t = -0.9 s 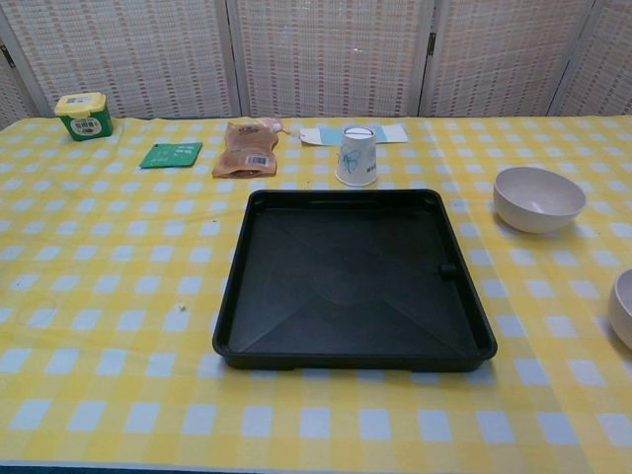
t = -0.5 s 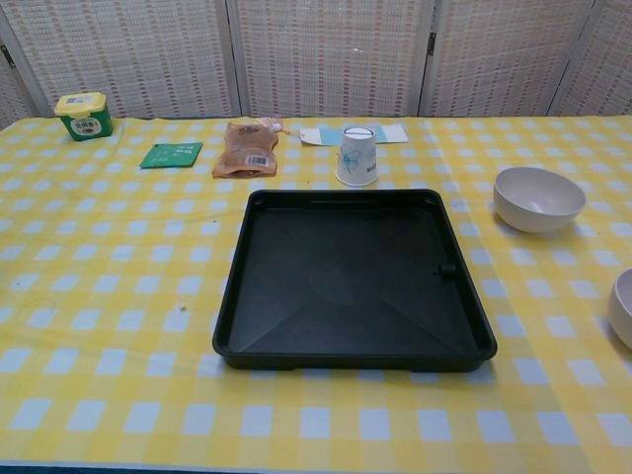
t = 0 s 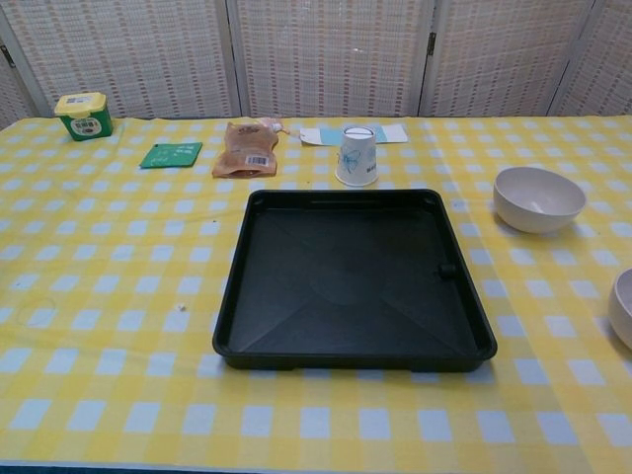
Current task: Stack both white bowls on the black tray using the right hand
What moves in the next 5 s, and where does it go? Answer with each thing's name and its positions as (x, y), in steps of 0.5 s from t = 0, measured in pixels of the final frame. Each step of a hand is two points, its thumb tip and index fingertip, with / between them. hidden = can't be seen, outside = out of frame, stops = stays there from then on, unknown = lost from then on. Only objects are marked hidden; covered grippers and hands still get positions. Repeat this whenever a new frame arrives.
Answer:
white bowl: (630, 312) (630, 312) (630, 312) (630, 306) (608, 275) (487, 250) (379, 247) (349, 245) stops
right robot hand: outside outside outside outside outside outside (415, 277)/(411, 267) (396, 277)/(360, 251) (465, 215)/(411, 154) (600, 211)/(553, 168) (589, 224)/(556, 199)

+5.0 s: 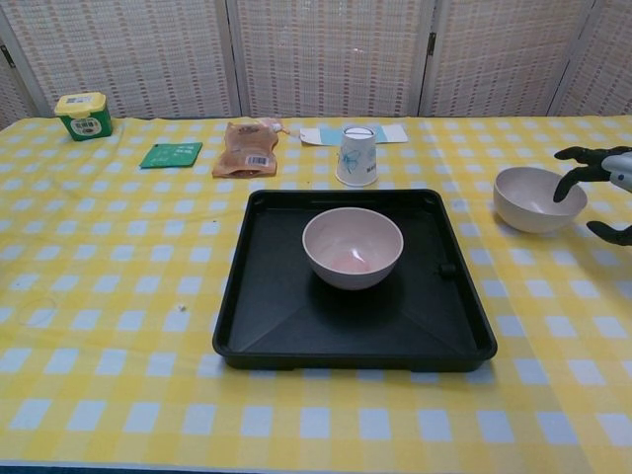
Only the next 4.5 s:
white bowl: (538, 199) (540, 200) (529, 198) (490, 176) (412, 181) (354, 209) (354, 225) (354, 238) stops
right robot hand: (589, 224)/(556, 199) (566, 226)/(550, 209) (557, 210)/(548, 195) (532, 183)/(523, 166) (458, 191)/(448, 175) (397, 223)/(389, 206) (393, 238)/(385, 222) (397, 252)/(388, 239) (489, 235)/(455, 176) (544, 224)/(495, 138)

